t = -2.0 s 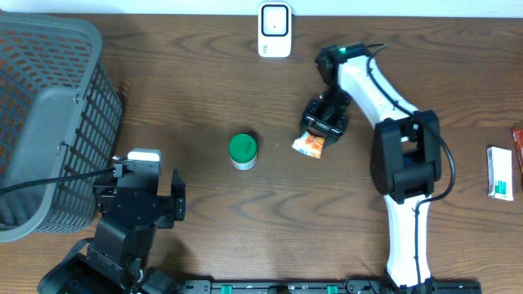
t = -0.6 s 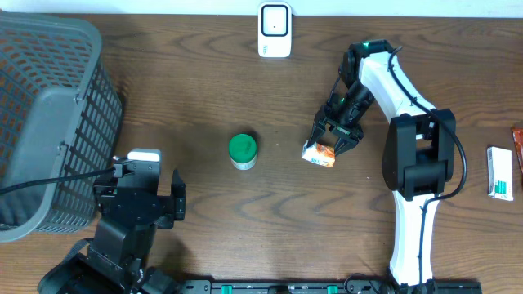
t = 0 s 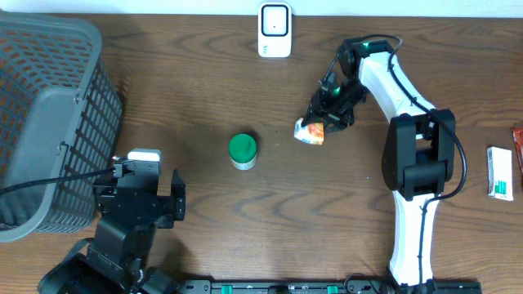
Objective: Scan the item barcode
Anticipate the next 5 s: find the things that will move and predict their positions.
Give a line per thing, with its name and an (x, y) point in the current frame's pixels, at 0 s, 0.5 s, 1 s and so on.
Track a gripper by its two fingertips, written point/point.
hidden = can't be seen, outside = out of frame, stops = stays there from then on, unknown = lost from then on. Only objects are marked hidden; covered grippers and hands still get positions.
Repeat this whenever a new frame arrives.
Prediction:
small orange and white packet: (309, 131) (292, 63) hidden hidden hidden hidden (274, 63) hidden hidden hidden (266, 44)
robot's right gripper: (304, 124)/(317, 130) (286, 51)/(304, 55) (273, 6)/(297, 9) (254, 46)/(289, 47) (248, 78)/(281, 79) (254, 74)/(279, 77) (260, 83)/(278, 84) (275, 52)/(289, 57) (266, 24)/(278, 35) (257, 22)/(261, 37) (259, 37)/(262, 48)

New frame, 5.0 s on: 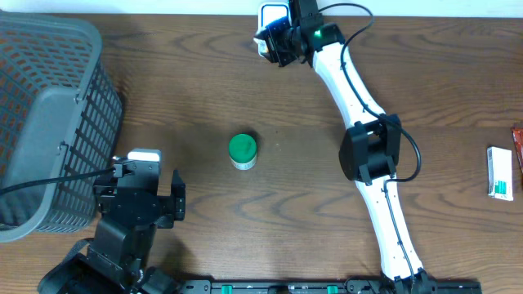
small orange and white packet: (266, 44) hidden hidden (510, 150) stops
white jar with green lid: (243, 152) (243, 152) (243, 152) (243, 152) (243, 152) (243, 152) (243, 152) (243, 152) (242, 151) (254, 148) (271, 144)
flat white and green box: (500, 173) (500, 173) (500, 174) (500, 176) hidden (502, 185) stops
robot's right gripper: (259, 37)/(262, 48) (339, 66)/(347, 74) (458, 91)/(467, 98) (507, 144)/outside (510, 63)/outside (318, 66)/(346, 97) (240, 100)/(267, 130) (230, 128)/(254, 155) (229, 140)/(248, 159) (242, 146)/(262, 153) (256, 151)/(287, 132)

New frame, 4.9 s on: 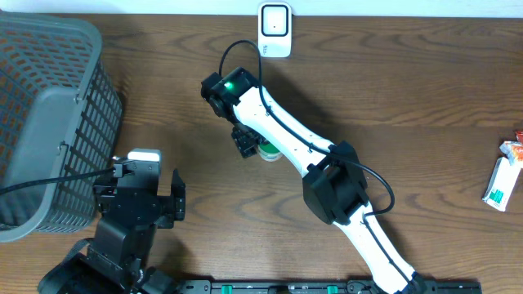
robot's right gripper: (258, 150)/(284, 135) (257, 154)/(290, 138) (257, 128)/(295, 140) (256, 118)/(286, 142) (257, 134)/(283, 157) (263, 144)/(282, 155) (265, 150)/(298, 146) (265, 146)/(301, 150) (258, 139)/(291, 149) (259, 143)/(290, 152) (262, 143)/(289, 149)

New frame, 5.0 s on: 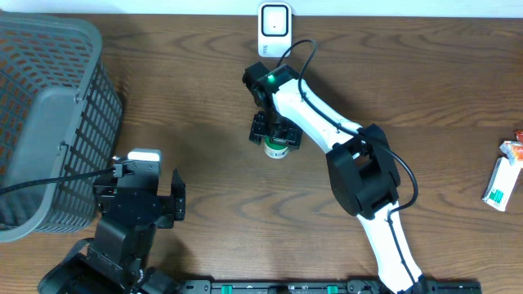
white jar with green lid: (276, 141) (276, 142) (276, 144) (269, 150) (267, 147) (279, 150) (288, 148) (281, 140) (271, 76) hidden hidden
robot's right gripper: (262, 143)/(289, 148) (263, 147)/(297, 155) (262, 147)/(289, 155) (257, 153)/(280, 159) (256, 149)/(279, 152) (269, 155)/(292, 157) (271, 150)/(294, 156) (264, 139)/(285, 142) (258, 71)/(279, 74) (272, 19)/(296, 24) (276, 6)/(298, 12)

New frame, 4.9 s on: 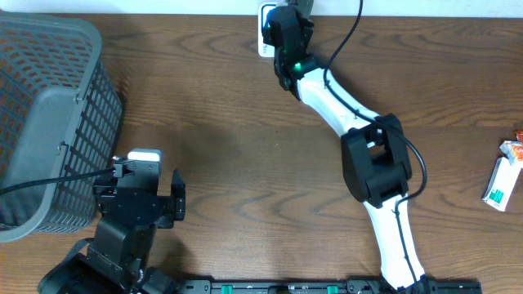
white jar with green lid: hidden hidden hidden hidden hidden (430, 109) (479, 123) (509, 136) stops
robot's left gripper: (125, 168)/(174, 172) (125, 168)/(174, 172) (125, 168)/(174, 172) (125, 168)/(174, 172) (125, 168)/(174, 172) (125, 168)/(174, 172) (125, 168)/(174, 172) (125, 168)/(174, 172) (128, 135)/(181, 141) (4, 84)/(87, 65) (15, 117)/(77, 118)
robot's right gripper: (276, 9)/(299, 15) (275, 7)/(298, 12) (270, 17)/(293, 17) (276, 34)/(298, 31) (327, 67)/(348, 59) (424, 105)/(447, 113) (473, 115)/(494, 130) (514, 117)/outside outside outside outside

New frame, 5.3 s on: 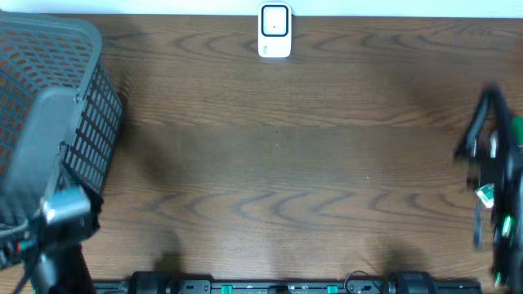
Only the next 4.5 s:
robot's left gripper: outside/(65, 163) (16, 174)/(95, 167) (37, 183)/(118, 182) (53, 188)/(130, 190) (75, 195)/(147, 199) (73, 221)/(147, 221) (89, 208)/(154, 215) (113, 209)/(171, 227) (134, 208)/(182, 226) (118, 191)/(172, 202)
robot's right gripper: (490, 104)/outside (451, 186)/(501, 179) (424, 151)/(458, 160) (404, 156)/(431, 170) (399, 159)/(428, 174) stops

